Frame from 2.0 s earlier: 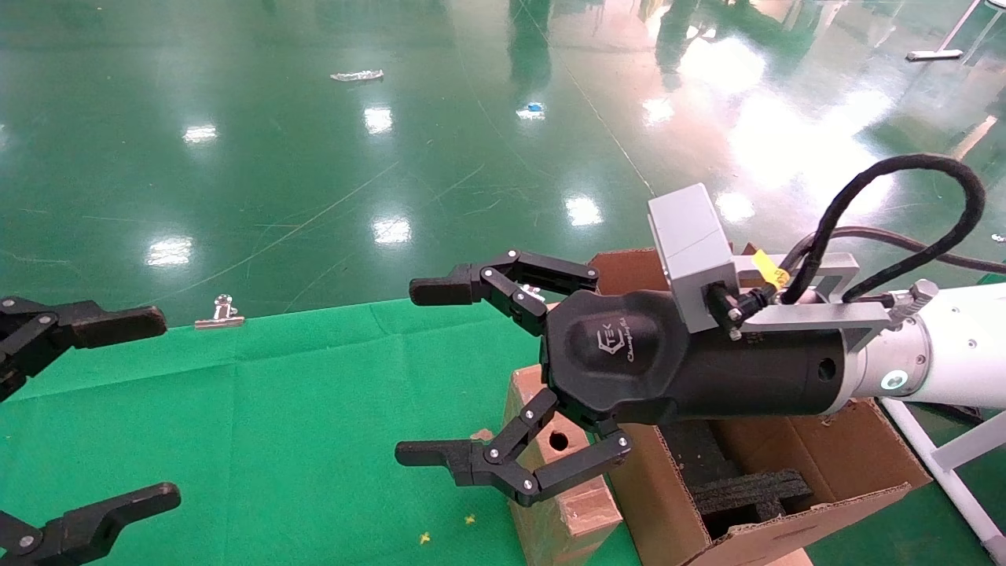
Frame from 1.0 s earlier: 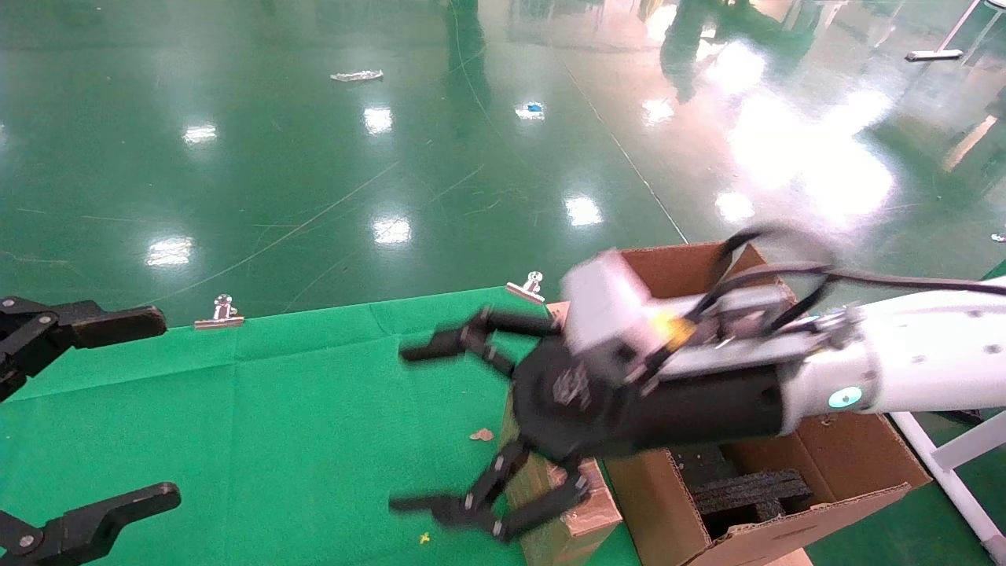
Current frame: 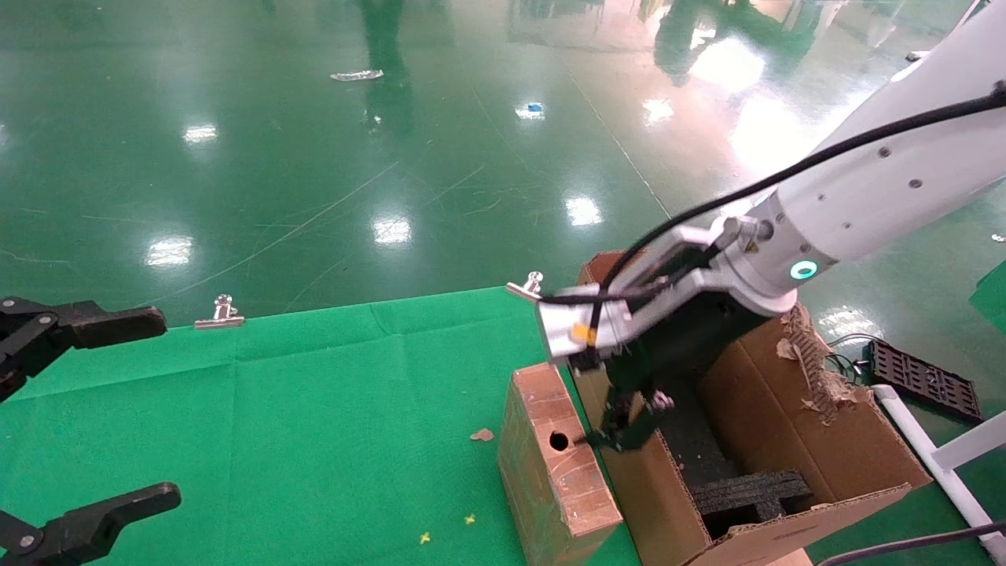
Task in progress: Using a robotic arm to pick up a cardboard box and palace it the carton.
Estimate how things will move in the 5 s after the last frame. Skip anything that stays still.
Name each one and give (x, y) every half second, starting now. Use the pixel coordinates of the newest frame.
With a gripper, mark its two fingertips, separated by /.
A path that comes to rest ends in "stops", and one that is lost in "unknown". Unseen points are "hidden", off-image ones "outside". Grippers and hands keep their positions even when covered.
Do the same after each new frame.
small brown cardboard box: (556, 469) (556, 469) (556, 469) (556, 469) (556, 469) (560, 468) (572, 464) (572, 414) (622, 237) (757, 230) (800, 358)
robot's left gripper: outside/(35, 397) outside/(35, 397) outside/(35, 397) outside/(35, 397) outside/(35, 397) outside/(35, 397) (50, 564)/(43, 402) (75, 521)/(69, 423) (86, 483)/(83, 450) (87, 470)/(86, 461) (87, 474)/(86, 458)
robot's right gripper: (565, 454)/(543, 377) (583, 516)/(551, 435) (586, 512)/(556, 431) (574, 451)/(592, 387) (536, 464)/(575, 418) (546, 487)/(582, 437) (566, 498)/(597, 453) (554, 423)/(571, 399) (622, 212)/(633, 202) (760, 263)/(771, 259) (793, 341)/(805, 339)

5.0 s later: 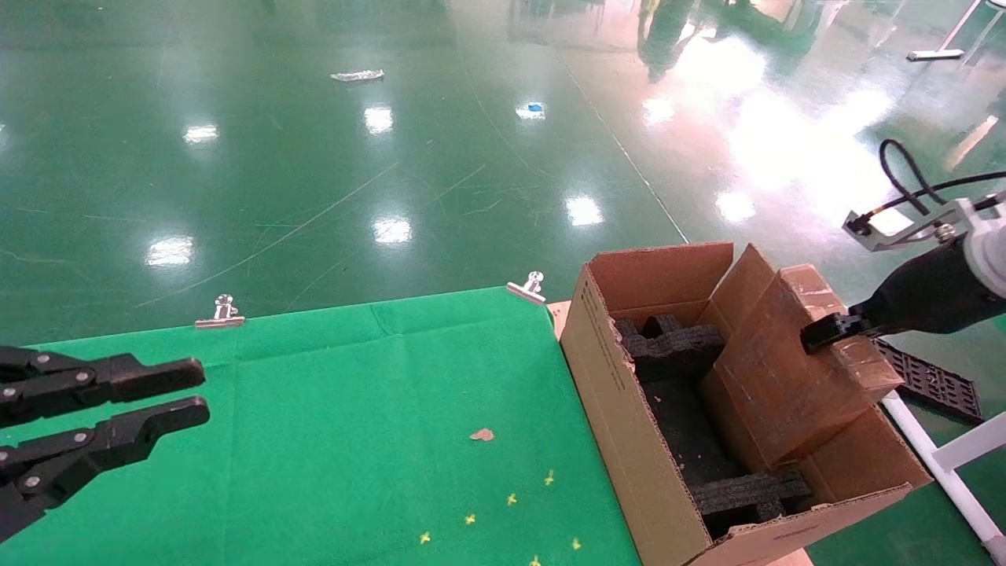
small brown cardboard box: (803, 366) (781, 384) (757, 398) (750, 406) (741, 412) (726, 420) stops
robot's left gripper: (87, 474)/(85, 457) (81, 504)/(77, 434) (61, 548)/(54, 408) outside/(37, 398) stops
robot's right gripper: (793, 343)/(806, 341) (780, 367)/(792, 365) (746, 394)/(756, 392) (742, 408)/(751, 406) (742, 403)/(760, 399) (731, 348)/(767, 338) (736, 206)/(785, 185) (659, 202)/(701, 172) (554, 258)/(585, 215) (474, 327)/(496, 260) (426, 416)/(436, 310)

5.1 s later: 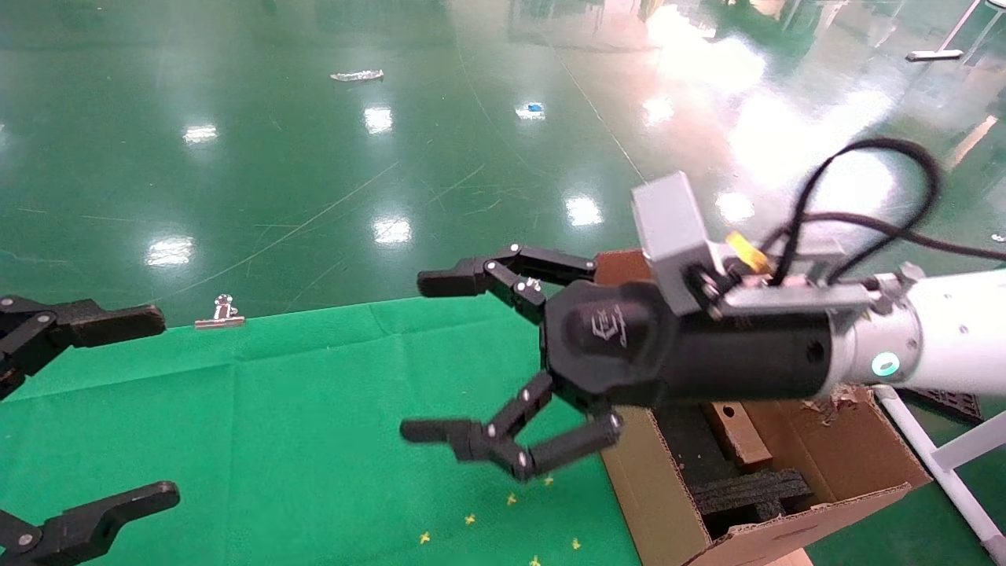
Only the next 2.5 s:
robot's right gripper: (423, 429)/(432, 316) (419, 472)/(422, 337) (419, 462)/(423, 333) stops

